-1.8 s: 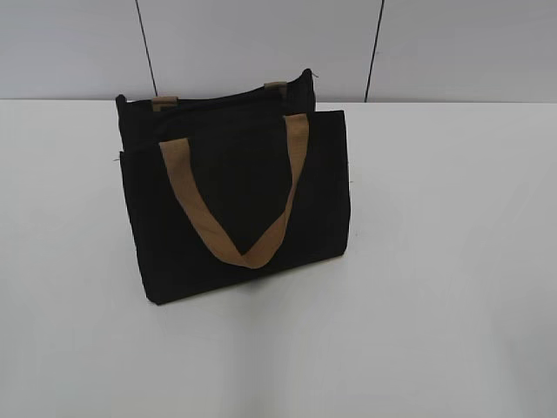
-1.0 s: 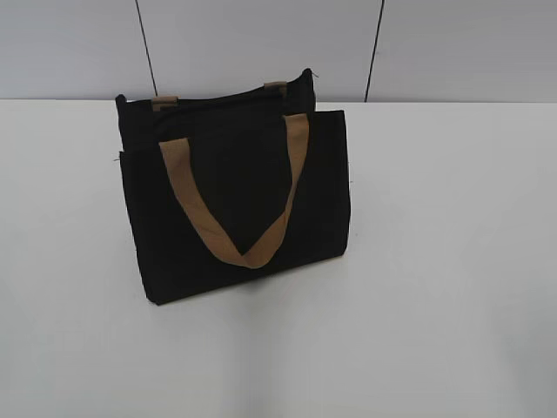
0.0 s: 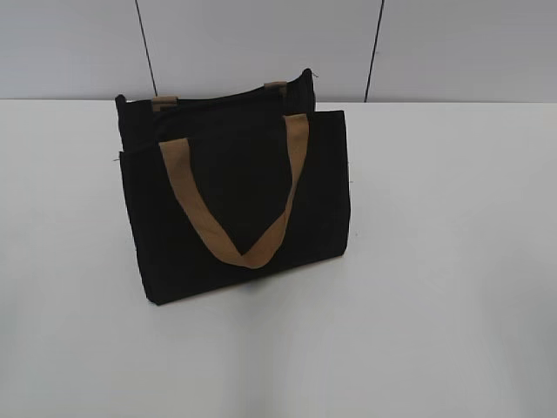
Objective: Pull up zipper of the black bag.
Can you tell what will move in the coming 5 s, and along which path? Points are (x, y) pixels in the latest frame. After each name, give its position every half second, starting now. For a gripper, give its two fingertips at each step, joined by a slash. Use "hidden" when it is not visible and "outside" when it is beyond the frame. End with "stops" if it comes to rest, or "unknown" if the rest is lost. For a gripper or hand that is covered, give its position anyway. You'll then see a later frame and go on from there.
robot's left gripper: outside outside outside/(28, 162) (23, 133)/(51, 147) (65, 170)/(85, 189) (115, 192)/(129, 214) (146, 211)/(157, 235) (158, 221)/(168, 246) (161, 209)/(169, 225) (154, 211)/(160, 221) (147, 194)/(148, 195)
robot's right gripper: outside outside outside outside outside (486, 2)/outside (470, 16)/(501, 2) stops

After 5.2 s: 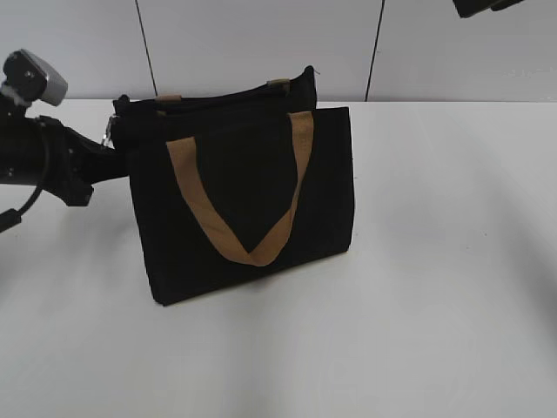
black tote bag with brown handles: (240, 188) (239, 187) (237, 185) (230, 181) (230, 182) (230, 182) (230, 182) (230, 182) (232, 184) (235, 187) (236, 188)
metal zipper pull with ring: (108, 133) (117, 128) (123, 119) (120, 96) (120, 96) (120, 96) (120, 96) (121, 96) (127, 97) (141, 102) (146, 110)
robot's left gripper: (130, 166)/(131, 167) (83, 96)/(84, 98) (51, 58)/(53, 60) (26, 34)/(28, 36) (26, 34)/(28, 36) (26, 34)/(28, 36) (27, 34)/(29, 36) (30, 35)/(32, 37) (31, 42)/(33, 44) (30, 86)/(32, 89) (18, 147)/(19, 149)
robot's right gripper: (458, 7)/outside outside (213, 34)/(248, 22) (100, 73)/(143, 62) (101, 116)/(133, 94) (108, 122)/(134, 103) (113, 119)/(130, 106) (117, 120)/(129, 112) (137, 116)/(137, 116) (171, 106)/(171, 106) (172, 105)/(172, 105)

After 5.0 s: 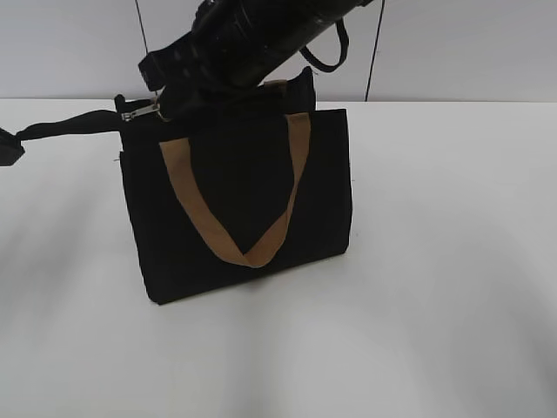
metal zipper pull with ring: (146, 110) (198, 102) (300, 75) (293, 97) (292, 103) stops
robot's left gripper: (18, 147)/(19, 149) (17, 149)/(18, 151) (17, 149)/(18, 152) (18, 145)/(20, 149) (33, 118)/(66, 149) outside/(25, 135) outside outside outside outside outside
robot's right gripper: (172, 105)/(172, 105) (220, 96)/(220, 96) (323, 66)/(323, 66) (323, 68)/(339, 62) (326, 16)/(354, 7) (413, 34)/(438, 10) (545, 23)/outside outside outside outside outside

